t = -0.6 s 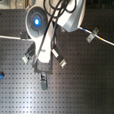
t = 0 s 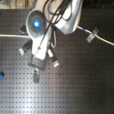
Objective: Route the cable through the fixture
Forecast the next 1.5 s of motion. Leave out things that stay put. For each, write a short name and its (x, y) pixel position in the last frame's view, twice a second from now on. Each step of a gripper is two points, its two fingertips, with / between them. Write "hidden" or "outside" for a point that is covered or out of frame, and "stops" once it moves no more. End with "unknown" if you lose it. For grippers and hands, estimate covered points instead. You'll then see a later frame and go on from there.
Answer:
white cable: (55, 36) (54, 35) (52, 34) (51, 32)
robot's right gripper: (47, 39)/(47, 38) (42, 37)/(42, 36) (37, 34)/(37, 33) (33, 31)/(34, 30)

